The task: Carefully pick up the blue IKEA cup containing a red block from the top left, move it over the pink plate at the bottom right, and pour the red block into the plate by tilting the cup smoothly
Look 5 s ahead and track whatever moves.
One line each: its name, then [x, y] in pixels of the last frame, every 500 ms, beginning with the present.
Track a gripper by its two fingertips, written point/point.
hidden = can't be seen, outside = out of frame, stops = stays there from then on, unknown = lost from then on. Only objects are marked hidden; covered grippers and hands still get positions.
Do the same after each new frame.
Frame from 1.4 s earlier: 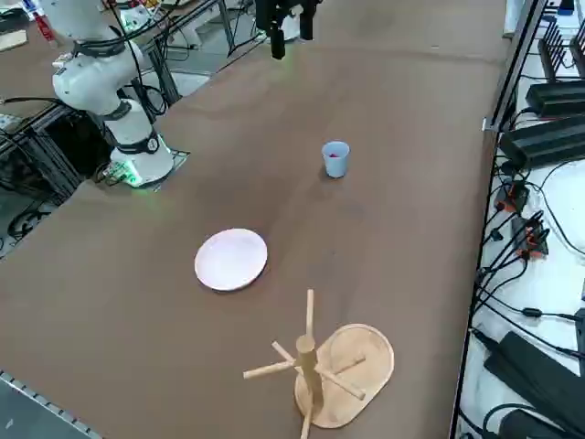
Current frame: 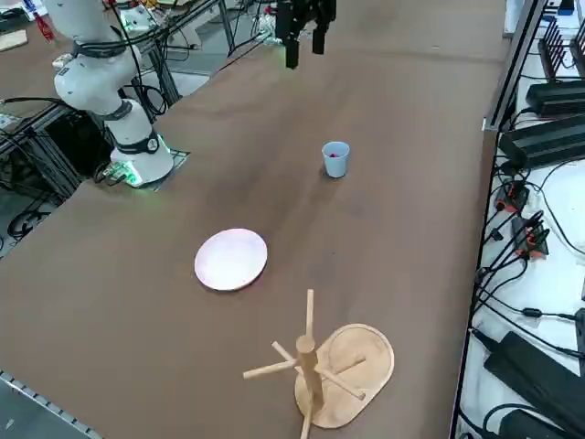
gripper: [291, 67]/[318, 54] [325, 86]/[351, 73] [345, 108]/[374, 96] [352, 114]/[380, 100] [345, 127]/[371, 114] [341, 139]/[364, 127] [343, 141]/[362, 127] [343, 142]/[361, 127] [342, 143]/[359, 128] [342, 143]/[358, 128] [341, 149]/[357, 135]

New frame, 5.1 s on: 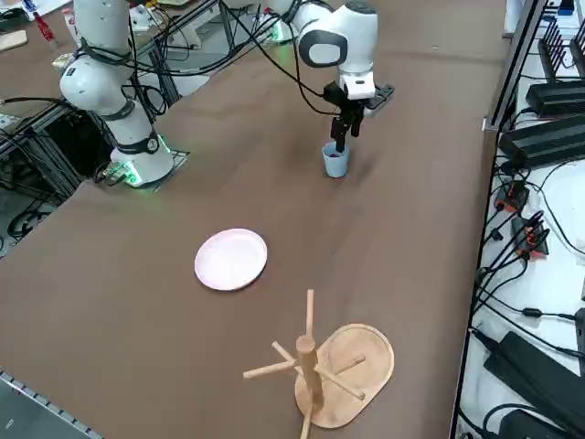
blue cup: [335, 158] [335, 158] [335, 158] [335, 159] [335, 159] [321, 155] [301, 150] [280, 152] [253, 180] [246, 191] [246, 197]
red block: [335, 162] [335, 162] [335, 162] [335, 162] [335, 163] [320, 159] [300, 154] [279, 158] [253, 186] [247, 197] [247, 202]
gripper: [340, 151]/[355, 136] [337, 154]/[353, 140] [336, 158]/[350, 145] [340, 155]/[346, 149] [342, 152]/[343, 152] [336, 147]/[336, 147] [315, 134]/[315, 133] [286, 140]/[287, 139] [259, 168]/[260, 168] [244, 190]/[245, 189] [234, 199]/[234, 198]

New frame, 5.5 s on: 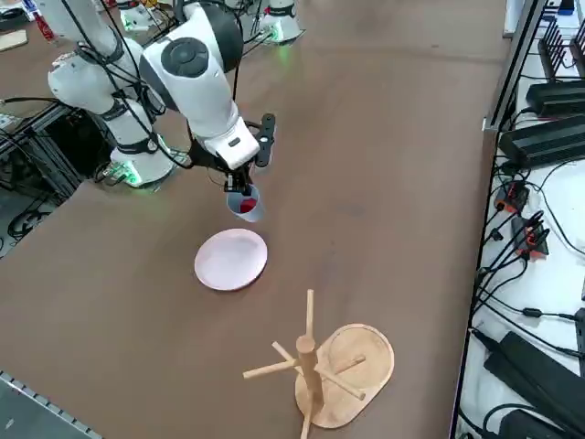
blue cup: [245, 202] [238, 206] [239, 205] [240, 205] [240, 202] [238, 192] [234, 188] [230, 185] [227, 186] [223, 186] [222, 188]
red block: [248, 207] [239, 208] [240, 207] [240, 207] [240, 204] [238, 195] [234, 191] [231, 194] [228, 218] [226, 242] [234, 251]
gripper: [247, 191]/[247, 190] [237, 192]/[237, 191] [232, 183]/[232, 182] [229, 191]/[228, 190] [232, 190]/[231, 189] [227, 182]/[227, 181] [223, 179]/[223, 178] [217, 177]/[216, 176] [212, 181]/[211, 180] [211, 184]/[211, 183] [205, 179]/[204, 178]

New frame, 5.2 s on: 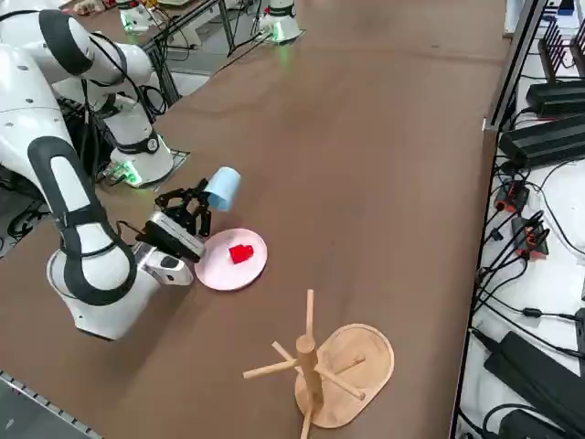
blue cup: [222, 188] [244, 198] [261, 189] [277, 181] [293, 172] [304, 161] [314, 153] [320, 156] [323, 160] [326, 163] [332, 163]
gripper: [209, 184]/[208, 183] [233, 189]/[232, 188] [258, 173]/[258, 172] [282, 165]/[282, 164] [303, 160]/[303, 159] [314, 152]/[315, 152] [326, 142]/[327, 142] [334, 147]/[334, 147] [335, 157]/[336, 157] [336, 160]/[338, 160] [336, 157]/[347, 155]

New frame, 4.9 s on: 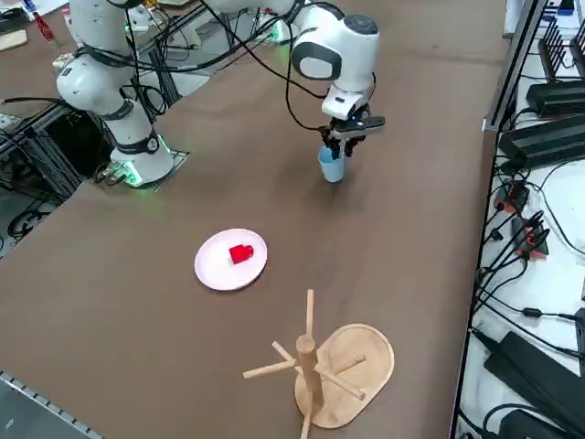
gripper: [337, 158]/[346, 156] [335, 157]/[349, 155] [337, 151]/[361, 146] [343, 138]/[373, 128] [350, 142]/[375, 125] [339, 159]/[360, 139] [311, 129]/[335, 110] [285, 88]/[314, 70] [272, 76]/[301, 56] [272, 66]/[301, 45] [271, 62]/[299, 40]

